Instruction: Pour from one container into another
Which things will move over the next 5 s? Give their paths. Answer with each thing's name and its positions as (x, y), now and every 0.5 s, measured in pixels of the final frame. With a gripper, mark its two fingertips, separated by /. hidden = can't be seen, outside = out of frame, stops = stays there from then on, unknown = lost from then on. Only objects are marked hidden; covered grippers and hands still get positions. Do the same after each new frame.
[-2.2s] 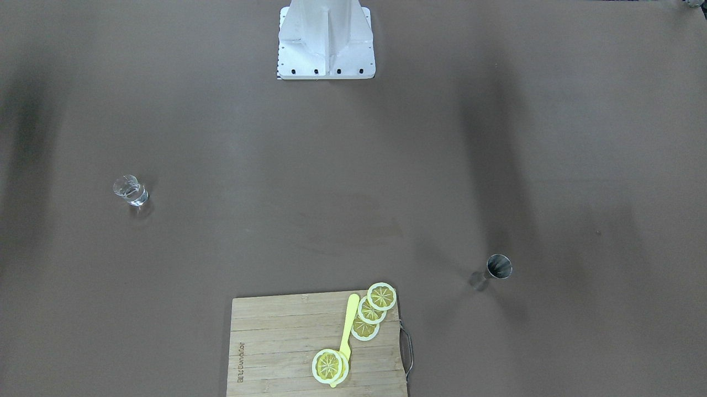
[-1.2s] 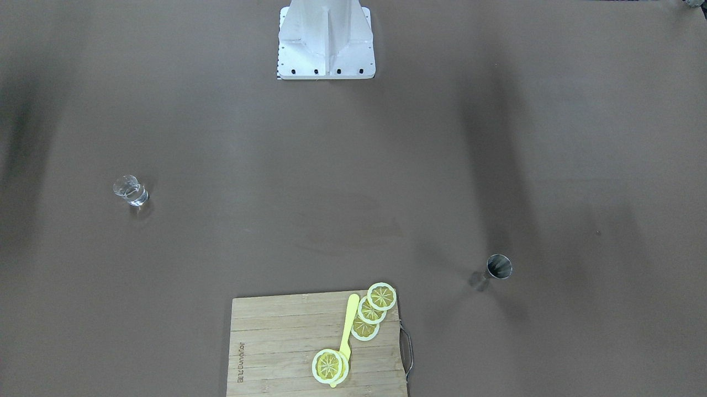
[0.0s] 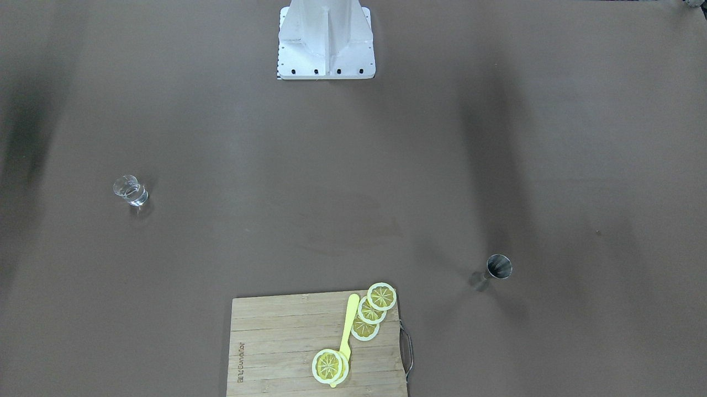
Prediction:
robot's left gripper: outside outside outside outside (664, 204)/(616, 203) (585, 248)/(539, 247) (538, 261)/(494, 259) (536, 264)/(492, 265) (519, 258)/(477, 259) (519, 267)/(478, 270) (516, 269)/(477, 274)
robot's right gripper: outside outside outside outside outside (19, 187)/outside (22, 194)/outside (65, 187)/(33, 222) (92, 178)/(67, 214) (102, 178)/(83, 214) (110, 174)/(94, 211)

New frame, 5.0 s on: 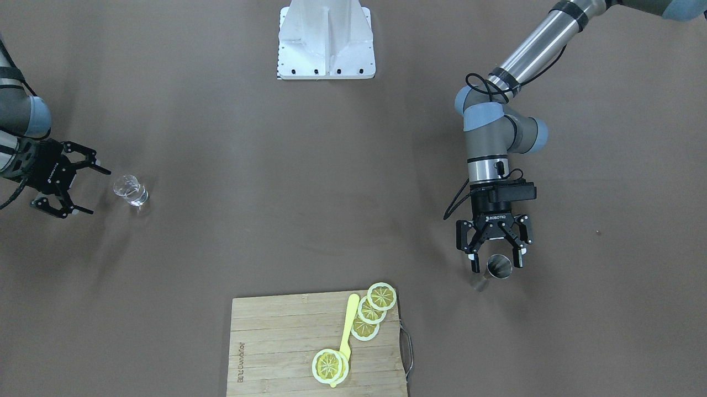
steel double-cone jigger: (492, 272) (492, 272) (492, 272) (492, 272) (492, 272) (492, 272) (492, 272) (492, 272) (491, 271) (481, 264) (451, 252)
robot's left gripper: (516, 269)/(477, 273) (515, 272)/(477, 277) (510, 271)/(472, 275) (506, 273)/(470, 278) (504, 276)/(470, 281) (499, 279)/(475, 283) (499, 279)/(476, 283) (498, 280)/(477, 283) (492, 281)/(483, 283) (480, 276)/(470, 276) (452, 264)/(442, 263)
robot's right gripper: (110, 175)/(93, 212) (110, 171)/(95, 208) (113, 170)/(99, 207) (127, 174)/(115, 211) (134, 177)/(123, 212) (136, 180)/(127, 210) (137, 184)/(131, 205) stops

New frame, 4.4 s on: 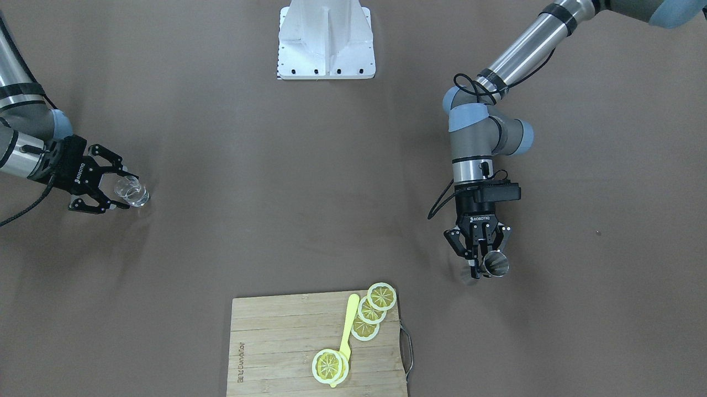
small clear glass cup: (133, 192) (134, 192) (135, 193) (134, 192) (128, 193) (116, 199) (103, 205) (131, 205) (161, 204) (183, 193) (202, 178)
steel double-cone jigger: (487, 267) (457, 254) (426, 241) (391, 214) (363, 194) (345, 182) (326, 170) (304, 175) (282, 181) (275, 183) (273, 184)
robot's left gripper: (485, 278)/(476, 279) (456, 266)/(446, 265) (426, 253)/(416, 250) (387, 228)/(379, 222) (365, 201)/(360, 194) (352, 174)/(350, 166) (327, 180)/(325, 172) (301, 188)/(300, 180) (282, 193)/(282, 185) (275, 196)/(275, 188) (275, 199)/(274, 190)
robot's right gripper: (139, 181)/(130, 208) (140, 183)/(133, 208) (143, 184)/(137, 204) (146, 180)/(140, 201) (145, 188)/(138, 211) (134, 194)/(125, 218) (119, 198)/(108, 224) (141, 199)/(129, 225) (175, 201)/(163, 228) (222, 180)/(211, 205) (228, 166)/(221, 191)

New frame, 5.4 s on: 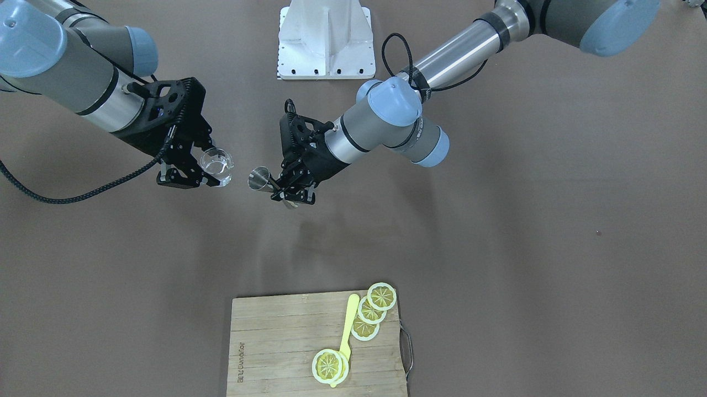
small clear glass cup: (215, 167) (217, 166) (219, 165) (222, 162) (224, 159) (227, 156) (229, 158) stops
robot's left gripper: (273, 198)/(273, 190) (268, 195)/(267, 187) (264, 192)/(264, 183) stops

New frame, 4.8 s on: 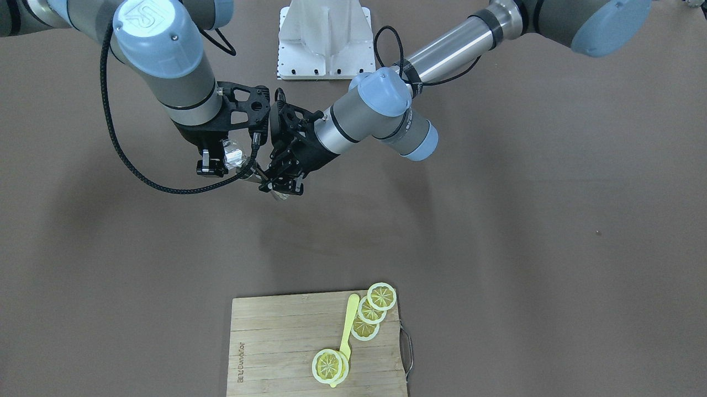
small clear glass cup: (233, 156) (233, 156) (231, 155) (220, 155) (209, 155) (191, 156) (153, 166) (97, 191) (54, 211) (43, 219) (32, 228)
steel double-cone jigger: (263, 178) (262, 176) (262, 175) (261, 174) (260, 173) (261, 169) (272, 163) (307, 173) (349, 179) (410, 176) (472, 174)
robot's left gripper: (262, 189)/(261, 181) (261, 188)/(260, 180) (260, 186)/(260, 178) (260, 185)/(260, 177) (260, 184)/(260, 176) (259, 180)/(258, 172) (268, 174)/(267, 166) (297, 185)/(295, 177) (349, 197)/(344, 190) (413, 208)/(404, 202) (471, 196)/(461, 193)
robot's right gripper: (233, 151)/(231, 174) (231, 150)/(230, 174) (230, 150)/(228, 174) (226, 147)/(225, 171) (214, 141)/(213, 165) (195, 151)/(192, 175) (164, 162)/(155, 185) (104, 184)/(86, 205) (65, 212)/(42, 230) (49, 220)/(26, 237) (44, 225)/(20, 241)

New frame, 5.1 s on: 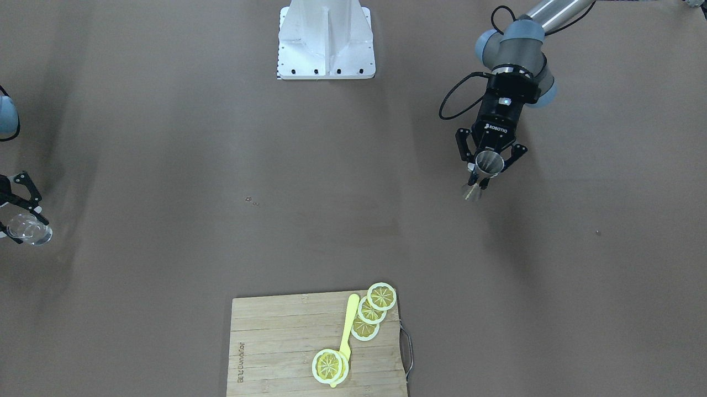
small clear glass cup: (30, 229) (53, 232) (67, 231) (79, 230) (83, 229) stops
steel double-cone jigger: (483, 173) (515, 154) (526, 149) (535, 146) (539, 147) (539, 150) (540, 152) stops
robot's left gripper: (480, 190)/(470, 187) (517, 168)/(507, 167) (528, 160)/(518, 159) (538, 158)/(529, 157) (540, 160)/(531, 159) (540, 161)/(532, 161) (539, 163)/(531, 163) stops
robot's right gripper: (45, 227)/(22, 243) (70, 231)/(48, 247) (89, 233)/(67, 249) (96, 229)/(76, 244) (96, 227)/(75, 242) (96, 227)/(76, 242) (102, 221)/(73, 243) (94, 208)/(56, 236) (27, 185)/outside outside outside

